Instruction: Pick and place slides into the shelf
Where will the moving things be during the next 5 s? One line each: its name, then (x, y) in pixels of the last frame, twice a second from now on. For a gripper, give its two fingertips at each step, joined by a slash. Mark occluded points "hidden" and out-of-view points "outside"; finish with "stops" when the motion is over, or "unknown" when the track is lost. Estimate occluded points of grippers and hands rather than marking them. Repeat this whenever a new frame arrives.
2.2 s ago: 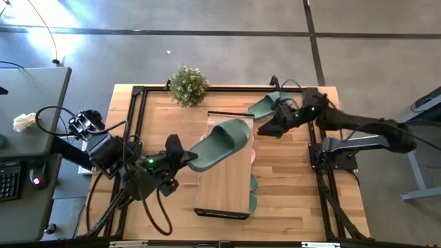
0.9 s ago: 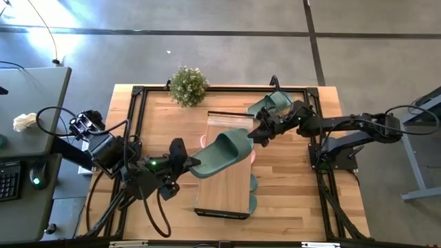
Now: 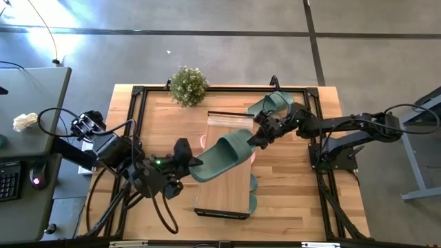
green slide sandal: (223, 156) (220, 144) (225, 151) (229, 158) (232, 164) (230, 168) (229, 170) stops
robot's left gripper: (202, 164)/(198, 169) (188, 153)/(182, 164) (180, 144)/(176, 155) stops
robot's right gripper: (247, 144)/(247, 144) (244, 131)/(244, 132) (258, 134)/(258, 134) (261, 157)/(261, 157) (256, 169)/(256, 169) (252, 172)/(253, 173) (252, 174)/(254, 175) (254, 176)/(256, 178) (258, 175)/(261, 177) stops

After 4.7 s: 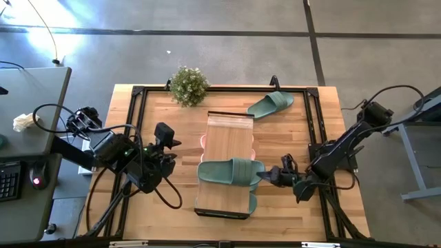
robot's left gripper: (180, 143)/(177, 154) (180, 143)/(177, 154) (180, 143)/(177, 154) (180, 144)/(177, 155) (180, 145)/(176, 155) (180, 143)/(177, 154) (180, 144)/(177, 153) (183, 147)/(180, 158) (208, 159)/(200, 170) (208, 124)/(202, 135) (182, 118)/(179, 130)
robot's right gripper: (257, 174)/(259, 176) (262, 172)/(264, 174) (270, 174)/(272, 173) (268, 170)/(269, 170) (263, 170)/(263, 170) (263, 172)/(263, 172) (271, 158)/(271, 158) (275, 129)/(275, 129) (283, 99)/(284, 98) (275, 90)/(281, 86) (274, 96)/(279, 93)

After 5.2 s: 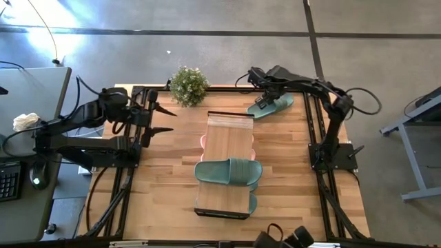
green slide sandal: (270, 105) (270, 105) (271, 105) (274, 105) (276, 104) (281, 94) (277, 82) (265, 82) (253, 89) (241, 96) (236, 100)
robot's left gripper: (177, 117)/(175, 129) (178, 115)/(176, 127) (179, 115)/(177, 127) (178, 117)/(176, 129) (178, 117)/(176, 129) (178, 116)/(176, 128) (186, 108)/(185, 120) (208, 101)/(207, 111) (220, 102)/(215, 109) (225, 105)/(220, 112) (230, 108)/(225, 115)
robot's right gripper: (272, 99)/(277, 96) (272, 100)/(277, 97) (271, 102)/(276, 98) (278, 106)/(282, 102) (282, 99)/(284, 98) (292, 90)/(293, 90) (291, 75)/(291, 75) (265, 77)/(265, 77) (248, 86)/(248, 86) (245, 87)/(245, 87) (243, 88)/(243, 88)

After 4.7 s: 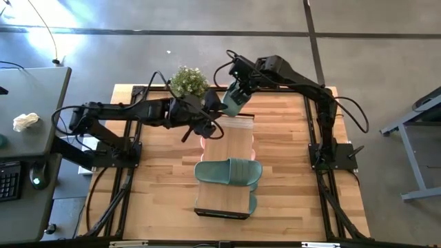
green slide sandal: (236, 99) (236, 101) (236, 101) (236, 101) (230, 108) (225, 113) (226, 117) (227, 118) (228, 119) (227, 114) (234, 105)
robot's left gripper: (227, 106)/(222, 113) (232, 109)/(227, 115) (228, 109)/(227, 111) (228, 112)/(227, 114) (221, 117)/(220, 119) (209, 123)/(208, 125) (209, 127)/(209, 130) (210, 129)/(209, 132) (212, 131)/(211, 133) (211, 127)/(209, 132) (197, 113)/(195, 124)
robot's right gripper: (245, 87)/(245, 87) (243, 89)/(243, 89) (244, 88)/(244, 88) (244, 88)/(247, 84) (266, 75)/(273, 69) (274, 89)/(276, 90) (258, 93)/(257, 97) (254, 98)/(253, 102) (250, 104)/(249, 107) (248, 102)/(248, 103) (253, 90)/(253, 90)

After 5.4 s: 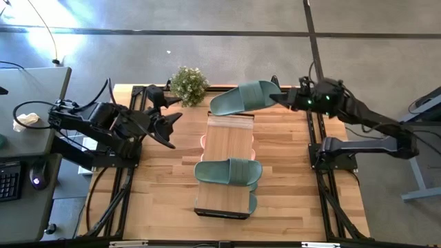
green slide sandal: (245, 98) (236, 125) (233, 133) (232, 141) (232, 145) (230, 146) stops
robot's right gripper: (269, 95)/(269, 95) (263, 121)/(263, 122) (257, 139)/(257, 140) (257, 144)/(257, 144) (256, 147)/(256, 147) (253, 150)/(254, 151) (253, 152)/(254, 153) (253, 153)/(255, 156) (254, 153)/(257, 155) (262, 152)/(265, 154) (274, 148)/(278, 149)

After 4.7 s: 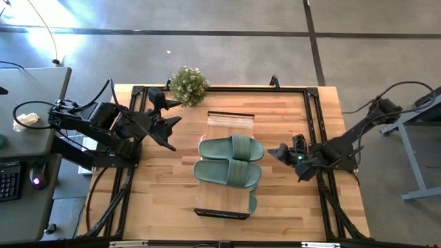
robot's left gripper: (182, 104)/(182, 117) (182, 104)/(183, 117) (184, 105)/(183, 119) (184, 105)/(183, 119) (184, 105)/(183, 119) (188, 123)/(183, 135) (185, 122)/(184, 125) (169, 102)/(169, 102) (146, 99)/(146, 99) (140, 100)/(140, 100) (135, 101)/(135, 102)
robot's right gripper: (267, 151)/(270, 154) (275, 144)/(276, 144) (266, 146)/(266, 146) (261, 150)/(261, 150) (264, 151)/(264, 151) (279, 148)/(279, 148) (284, 153)/(284, 153) (308, 119)/(308, 119) (324, 113)/(324, 113) (331, 110)/(331, 110) (320, 116)/(320, 116)

